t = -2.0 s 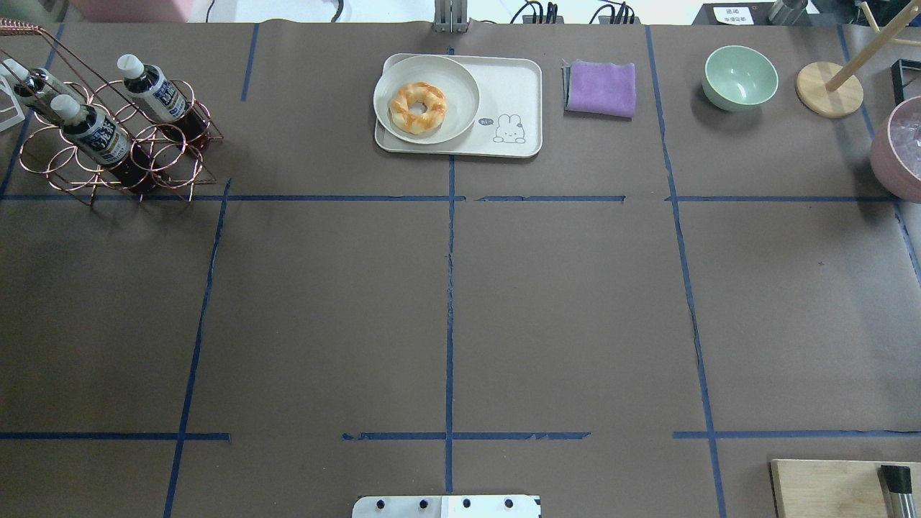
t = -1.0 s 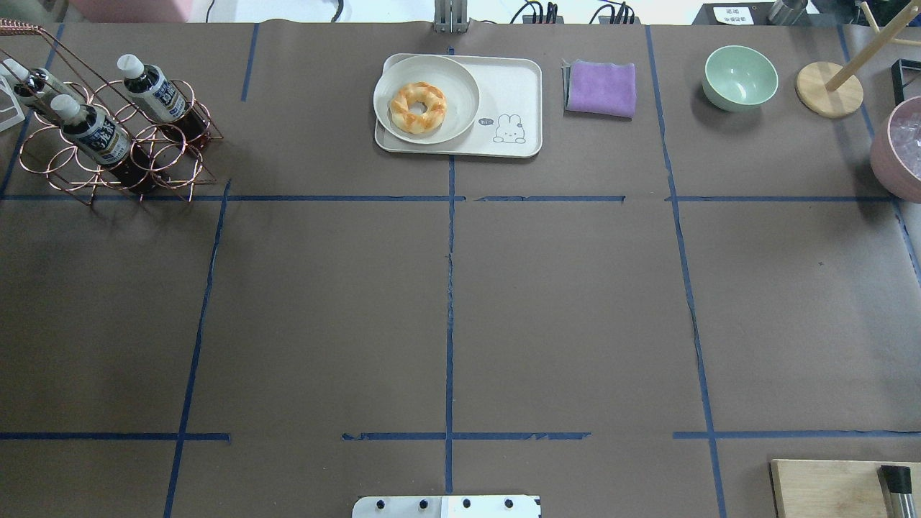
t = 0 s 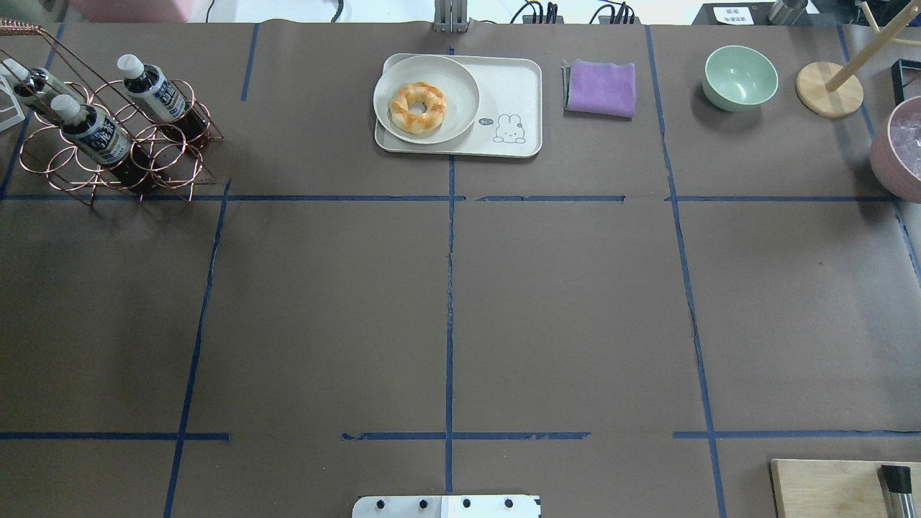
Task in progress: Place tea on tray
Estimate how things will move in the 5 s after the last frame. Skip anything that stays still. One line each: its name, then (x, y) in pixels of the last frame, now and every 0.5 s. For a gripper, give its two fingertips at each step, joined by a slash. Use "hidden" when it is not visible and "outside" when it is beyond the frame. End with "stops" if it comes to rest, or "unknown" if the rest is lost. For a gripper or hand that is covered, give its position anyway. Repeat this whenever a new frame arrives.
robot's left gripper: outside outside/(33, 122) (2, 114)/(58, 112) (33, 126)/(82, 126) (52, 130)/(98, 131) (48, 120)/(92, 120) (39, 102)/(83, 102) (38, 99)/(82, 99) (44, 101)/(82, 100) (51, 101)/(85, 101) (54, 100)/(88, 99)

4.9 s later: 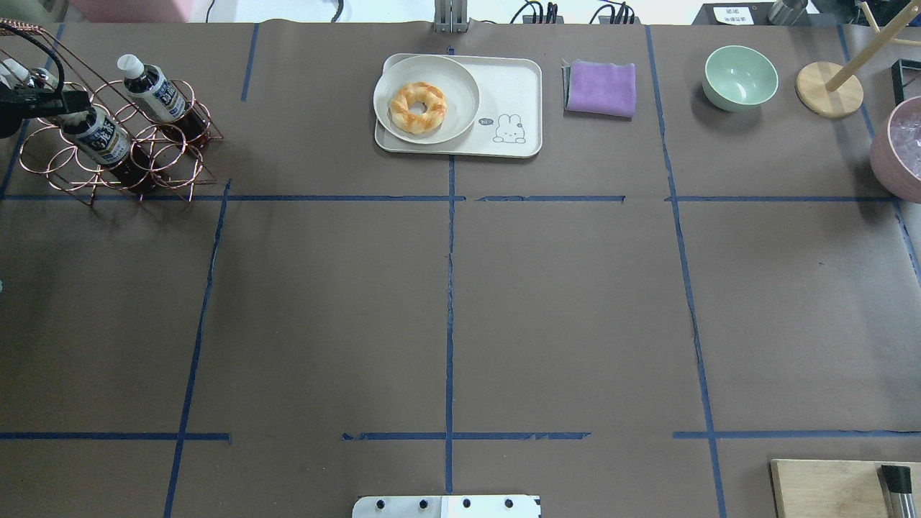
dark tea bottle with white cap: (109, 147) (109, 147) (109, 147) (108, 143) (94, 134) (73, 121) (66, 113) (66, 108) (50, 125) (34, 143) (38, 144)
robot's left gripper: (54, 100)/(88, 99) (54, 101)/(88, 100) (60, 101)/(84, 101) (63, 96)/(84, 96) (43, 78)/(65, 78) (21, 61)/(43, 62) (15, 50)/(38, 52) (9, 40)/(32, 42) outside/(10, 32) outside outside

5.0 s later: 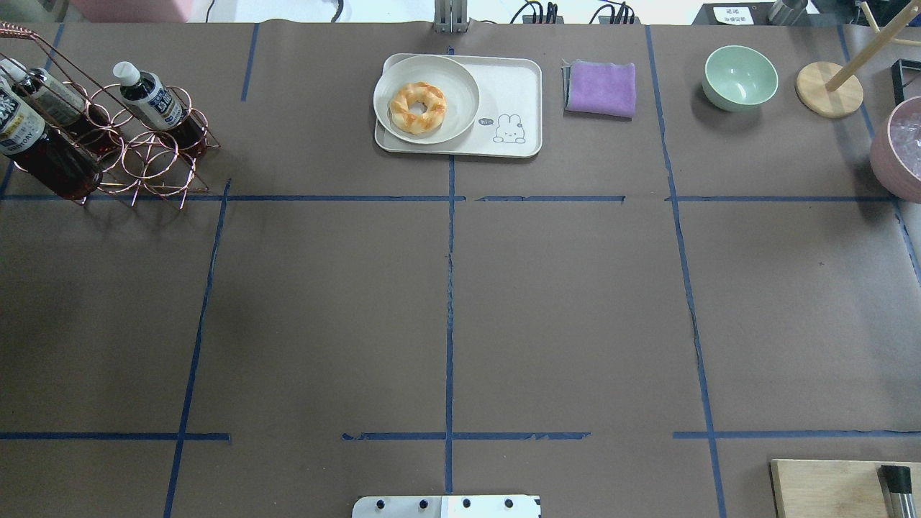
dark tea bottle with white cap: (39, 144) (122, 152) (242, 167) hidden hidden hidden hidden hidden (437, 194) stops
robot's left gripper: outside (60, 77)/(85, 78) (211, 101)/(237, 101) (337, 120)/(361, 118) (402, 142)/(425, 140) (423, 157)/(444, 155) (418, 159)/(455, 157) (409, 158)/(478, 157) (336, 188)/(400, 187) (195, 208)/(256, 212) outside/(37, 186)

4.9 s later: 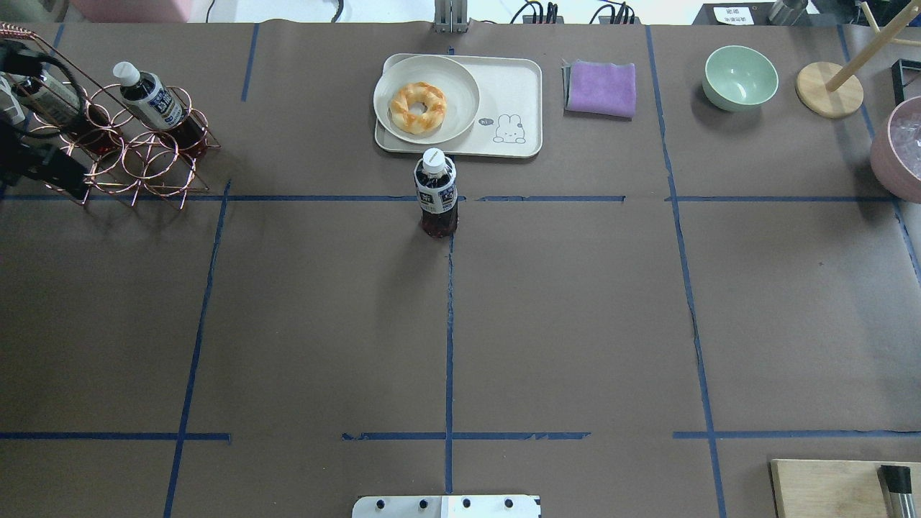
dark tea bottle with white cap: (437, 194) (437, 194) (437, 194) (437, 194) (437, 194) (437, 194) hidden hidden hidden hidden (478, 121)
robot's left gripper: (24, 181)/(87, 194) outside outside stops
robot's right gripper: outside outside (891, 180)/outside (681, 160)/(736, 162) (516, 155)/(582, 161) (410, 139)/(477, 146) (402, 154)/(463, 156) (413, 163)/(460, 162) (420, 165)/(449, 164) (424, 150)/(446, 149) (473, 77)/(496, 76)

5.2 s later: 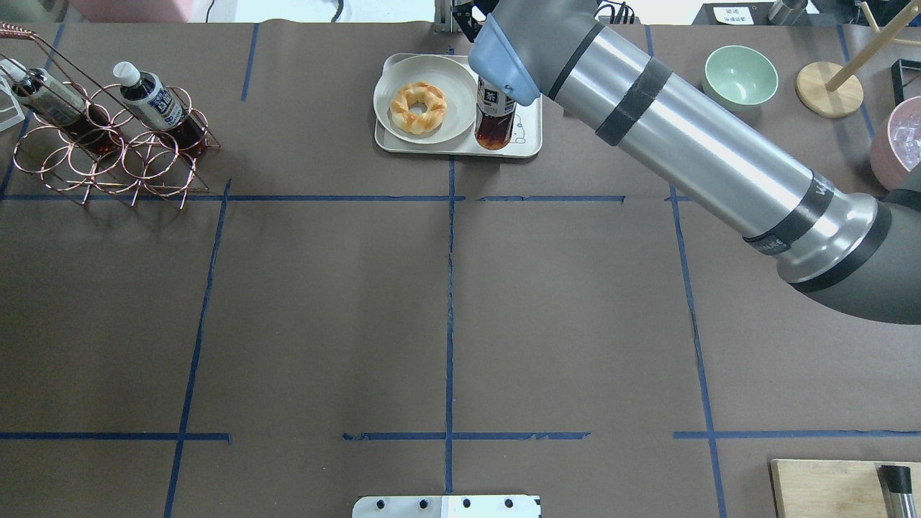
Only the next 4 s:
dark tea bottle with white cap: (497, 102) (520, 93) stops
robot's right gripper: (492, 61)/(513, 60) (520, 51)/(540, 51) (516, 58)/(541, 57) (496, 25)/(555, 25) (595, 19)/(656, 13) (813, 86)/(866, 66) outside outside outside

